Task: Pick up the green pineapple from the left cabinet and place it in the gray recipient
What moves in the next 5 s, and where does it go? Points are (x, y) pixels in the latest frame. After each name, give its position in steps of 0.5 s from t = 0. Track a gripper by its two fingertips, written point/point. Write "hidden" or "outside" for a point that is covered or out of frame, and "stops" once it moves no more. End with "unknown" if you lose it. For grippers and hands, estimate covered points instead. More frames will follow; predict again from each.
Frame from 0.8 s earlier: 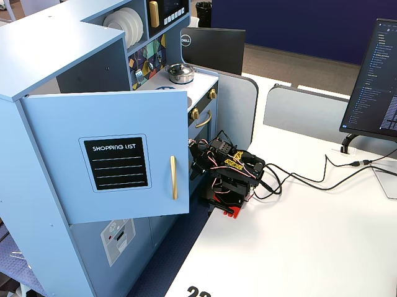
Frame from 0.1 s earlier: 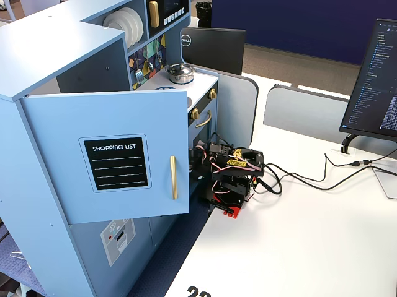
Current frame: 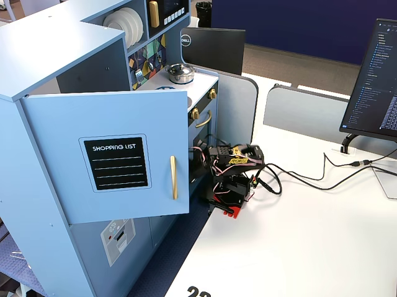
green toy pineapple: hidden hidden hidden hidden hidden (165, 93) (151, 94) (140, 95) hidden hidden hidden
black robot gripper: (177, 187)/(175, 181) (156, 178)/(153, 165) (141, 171)/(139, 155) (128, 166)/(128, 157) (136, 159)/(136, 150) (161, 100)/(166, 93) (147, 101)/(155, 93) (141, 102)/(150, 93) (165, 130)/(170, 122) (185, 175)/(184, 170) (192, 179)/(189, 175)

